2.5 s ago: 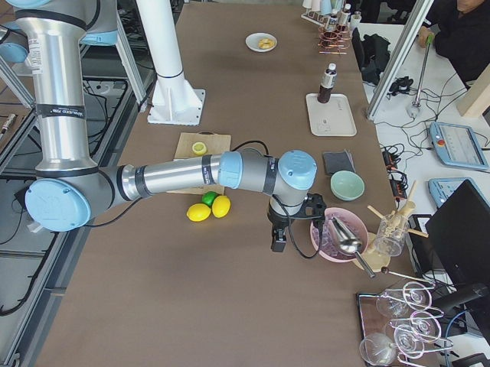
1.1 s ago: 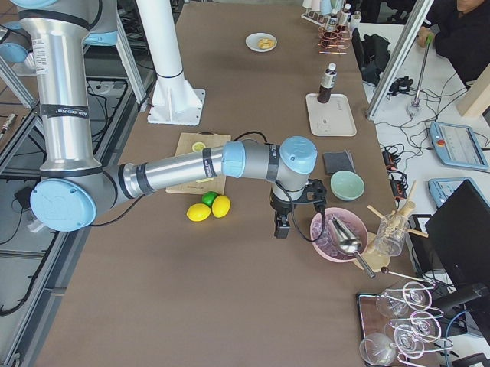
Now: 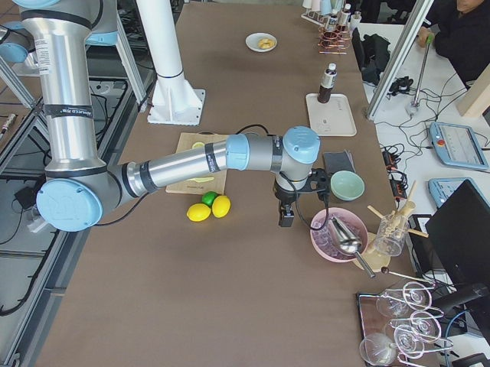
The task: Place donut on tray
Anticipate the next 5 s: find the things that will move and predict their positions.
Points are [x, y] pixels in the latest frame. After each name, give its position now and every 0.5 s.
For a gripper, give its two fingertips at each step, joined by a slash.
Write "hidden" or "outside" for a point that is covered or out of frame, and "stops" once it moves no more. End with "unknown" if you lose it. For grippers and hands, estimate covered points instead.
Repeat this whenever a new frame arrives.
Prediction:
robot's left gripper: outside outside outside outside outside outside/[268, 0] [267, 9]/[266, 14] [263, 23]/[262, 27] [262, 28]/[261, 33] [262, 31]/[260, 36] [262, 34]/[261, 37]
robot's right gripper: [279, 198]/[282, 223] [285, 192]/[290, 216] [287, 191]/[292, 215] [289, 191]/[294, 215] [289, 191]/[294, 215] [287, 191]/[293, 214] [286, 193]/[293, 217] [284, 193]/[289, 217] [282, 193]/[288, 217] stops

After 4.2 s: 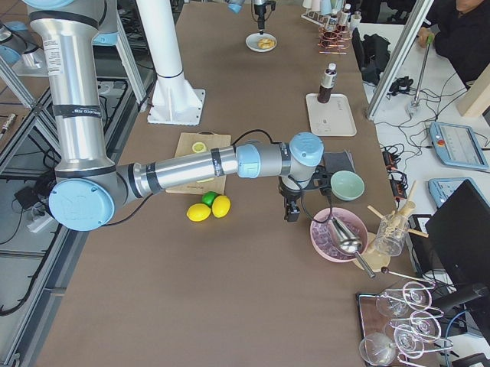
white plate: [261, 42] [261, 42] [264, 41] [268, 39] [272, 36] [273, 45] [274, 58] [274, 72] [273, 87] [273, 91] [273, 92]
golden donut: [266, 44] [266, 44] [268, 42] [272, 40] [276, 39] [278, 48] [280, 60] [280, 75] [279, 90] [279, 94] [279, 95]
robot's left gripper: [262, 30]/[260, 35] [262, 33]/[260, 36] [262, 36]/[262, 37] [262, 32]/[262, 32] [269, 27]/[269, 27] [275, 37]/[275, 37] [274, 48]/[274, 48] [268, 68]/[268, 68] [265, 78]/[265, 78] stops
robot's right gripper: [282, 194]/[287, 218] [281, 194]/[286, 218] [280, 196]/[285, 220] [279, 196]/[284, 220] [288, 177]/[294, 200] [294, 143]/[301, 163] [292, 112]/[297, 130] [280, 96]/[281, 114] [274, 92]/[273, 110] stops

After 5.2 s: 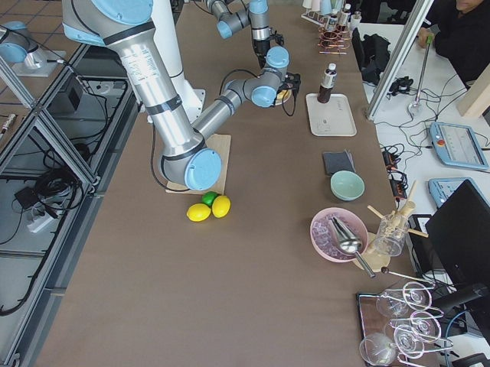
white plate: [273, 92] [273, 92] [273, 92] [272, 93] [272, 93] [272, 92] [273, 92] [275, 93] [279, 99] [284, 106] [309, 105]
golden donut: [279, 95] [278, 95] [278, 95] [278, 95] [278, 95] [278, 95] [279, 95] [280, 95] [285, 101] [290, 108] [316, 107]
robot's left gripper: [265, 79]/[265, 79] [265, 79]/[265, 79] [264, 80]/[264, 80] [264, 80]/[264, 80] [263, 79]/[264, 79] [263, 79]/[264, 79] [264, 79]/[264, 79] [262, 76]/[265, 79] [264, 72]/[268, 77] [266, 70]/[271, 74] [273, 61]/[277, 65]
robot's right gripper: [273, 97]/[272, 106] [273, 99]/[273, 102] [274, 97]/[273, 103] [275, 94]/[273, 108] [274, 97]/[272, 112] [273, 103]/[272, 107] [272, 102]/[272, 104] [272, 103]/[272, 103] [274, 108]/[274, 108] [279, 117]/[278, 118] [302, 118]/[302, 119]

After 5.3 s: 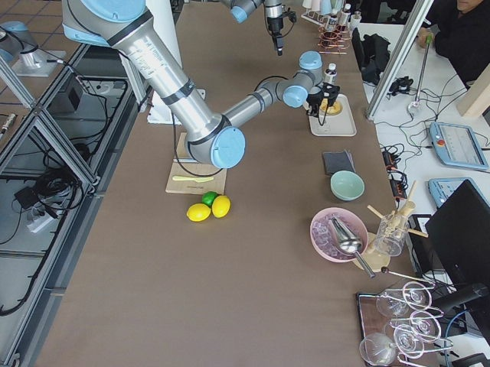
white plate: [323, 105] [328, 109] [333, 114] stops
golden donut: [330, 106] [335, 111] [339, 116] stops
robot's left gripper: [276, 51]/[279, 57] [281, 39]/[283, 44] [282, 36]/[285, 41] [286, 18]/[287, 23] outside/[284, 3] outside outside outside stops
robot's right gripper: [316, 116]/[315, 116] [330, 124]/[330, 125] [327, 125]/[327, 125] [326, 124]/[326, 124] [329, 124]/[328, 125] [332, 108]/[327, 120] [312, 109]/[305, 125] [300, 146]/[298, 163] [292, 195]/[298, 214] [280, 226]/[285, 253] [267, 243]/[268, 273]

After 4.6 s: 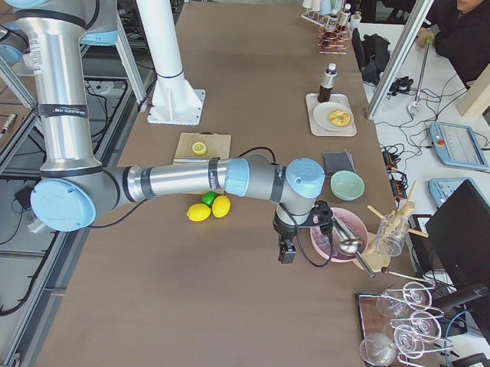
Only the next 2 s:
robot's right gripper: [277, 232]/[281, 260] [263, 245]/[264, 275] [257, 250]/[257, 280] stops

